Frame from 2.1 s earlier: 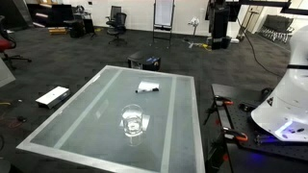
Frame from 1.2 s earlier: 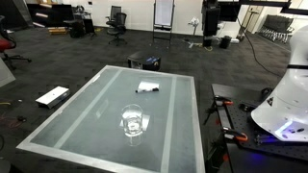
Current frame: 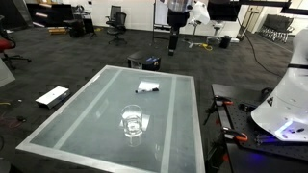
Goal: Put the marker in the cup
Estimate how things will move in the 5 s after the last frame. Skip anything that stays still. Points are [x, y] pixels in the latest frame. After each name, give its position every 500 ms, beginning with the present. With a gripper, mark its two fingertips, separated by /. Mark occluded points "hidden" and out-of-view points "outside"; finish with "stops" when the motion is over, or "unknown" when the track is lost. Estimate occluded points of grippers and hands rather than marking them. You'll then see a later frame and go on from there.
gripper: [172, 44]/[170, 54] [164, 57]/[166, 68] [162, 67]/[166, 77] [162, 68]/[166, 78] [158, 72]/[161, 82] [152, 79]/[155, 89] [146, 83]/[149, 92] [144, 89]/[145, 93] [144, 90]/[145, 92] [144, 84]/[144, 86] [139, 86]/[139, 89]

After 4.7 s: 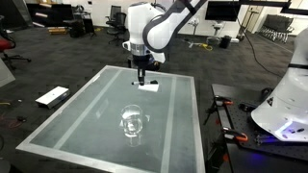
marker with black cap: [145, 83] [140, 91] [135, 93] [140, 88] [144, 84] [139, 83] [131, 84] [123, 85] [122, 84] [127, 88] [129, 94]
gripper: [142, 83]/[142, 85] [137, 91]/[136, 94] [134, 92]/[132, 95] [135, 85]/[133, 88] [141, 82]/[139, 84] [138, 82]/[137, 85] [129, 84]/[128, 86] [119, 85]/[120, 87] [116, 82]/[118, 84] [123, 89]/[127, 90] [127, 96]/[131, 97]

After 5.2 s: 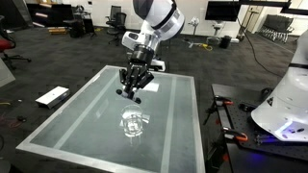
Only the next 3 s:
marker with black cap: [128, 96] [129, 101] [132, 108] [131, 111] [128, 116] [129, 119] [129, 119]
gripper: [125, 97]/[129, 99] [126, 103]/[130, 104] [129, 111]/[134, 111] [129, 111]/[134, 112] [121, 107]/[139, 109] [116, 100]/[141, 103] [113, 86]/[142, 91]

